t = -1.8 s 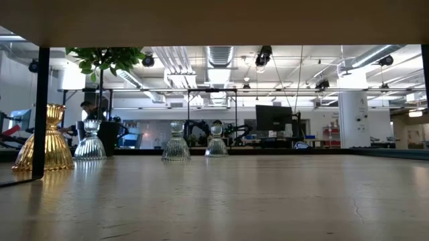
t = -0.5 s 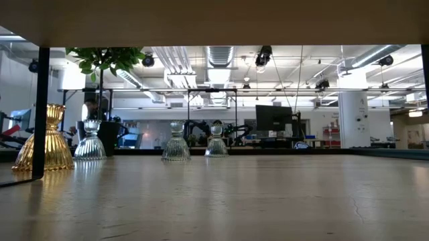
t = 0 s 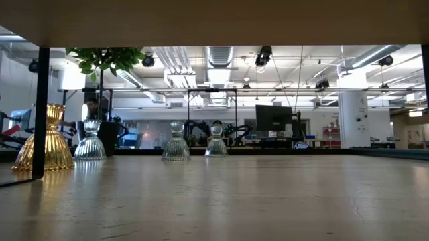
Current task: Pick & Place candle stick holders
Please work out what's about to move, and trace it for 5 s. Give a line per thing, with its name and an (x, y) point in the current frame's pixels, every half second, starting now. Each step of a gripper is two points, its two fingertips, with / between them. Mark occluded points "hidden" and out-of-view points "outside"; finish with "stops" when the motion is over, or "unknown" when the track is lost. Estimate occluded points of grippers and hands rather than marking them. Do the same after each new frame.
left gripper: outside outside outside outside outside outside (80, 73)/(84, 72) (99, 91)/(103, 89) (155, 87)/(159, 84) (199, 91)/(203, 87) (210, 100)/(214, 97)

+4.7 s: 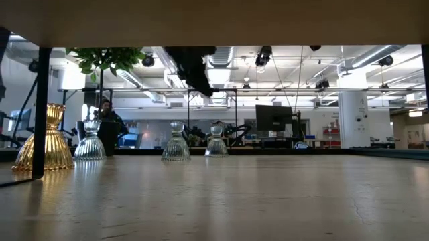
left gripper: (209, 96)/(212, 93) (210, 102)/(215, 100) (210, 108)/(217, 107) (211, 114)/(219, 114) (215, 116)/(221, 115) (218, 117)/(223, 117) (216, 121)/(220, 121) (216, 124)/(219, 124) (216, 126)/(220, 126) (216, 123)/(221, 122) (210, 111)/(221, 106)

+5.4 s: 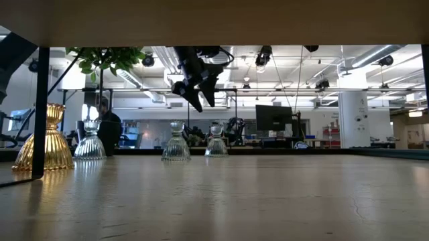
left gripper: (201, 112)/(213, 106) (204, 115)/(216, 109) (206, 115)/(217, 110) (206, 115)/(218, 110) (206, 115)/(218, 110) (207, 118)/(219, 112) (208, 121)/(221, 114) (212, 118)/(223, 111) (210, 116)/(221, 109) (218, 101)/(226, 89) (212, 94)/(220, 82)

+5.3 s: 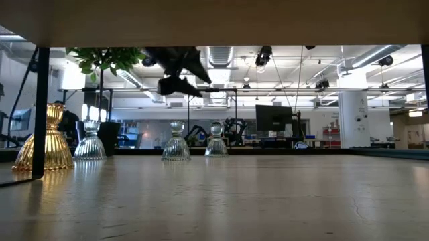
clear ribbed glass candlestick holder: (217, 143) (217, 143) (217, 143) (219, 143) (223, 143) (231, 142) (235, 143) (239, 143) stops
left gripper: (202, 97)/(211, 83) (204, 107)/(212, 100) (206, 118)/(212, 117) (209, 125)/(216, 125) (211, 131)/(220, 130) (218, 130)/(227, 129) (223, 130)/(232, 129) (223, 111)/(230, 110) outside outside outside

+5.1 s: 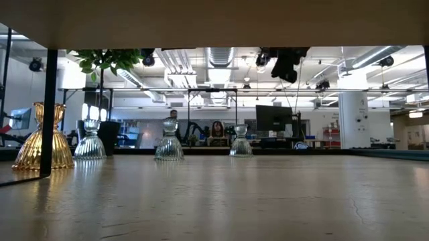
clear ribbed glass candlestick holder: (170, 142) (170, 142) (170, 142) (170, 142) (172, 142) (176, 142) (179, 142) stops
left gripper: outside (182, 72)/(192, 68) (178, 84)/(190, 80) (163, 105)/(173, 103) (163, 121)/(168, 119) (175, 132)/(175, 128) (186, 139)/(182, 134) (194, 139)/(188, 133) (184, 128)/(185, 120) (170, 114)/(180, 105) (172, 122)/(183, 113)

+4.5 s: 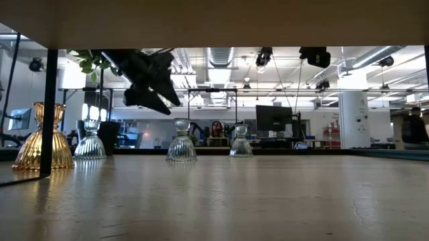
clear ribbed glass candlestick holder: (182, 142) (182, 142) (179, 142) (184, 142) (211, 124) (212, 121) (217, 122) (225, 125) (234, 123) (251, 125) (264, 107)
clear ribbed glass candlestick holder: (241, 143) (241, 143) (241, 143) (241, 143) (241, 143) (241, 143) (241, 143) (241, 143) (253, 143) (272, 142) (293, 142)
left gripper: (170, 114)/(180, 105) (172, 122)/(183, 113) (172, 132)/(184, 122) (182, 127)/(187, 123) (202, 110)/(206, 104) (204, 108)/(210, 104) (210, 110)/(215, 106) (217, 112)/(223, 109) (225, 112)/(230, 107) (239, 114)/(244, 109) (250, 96)/(255, 91)

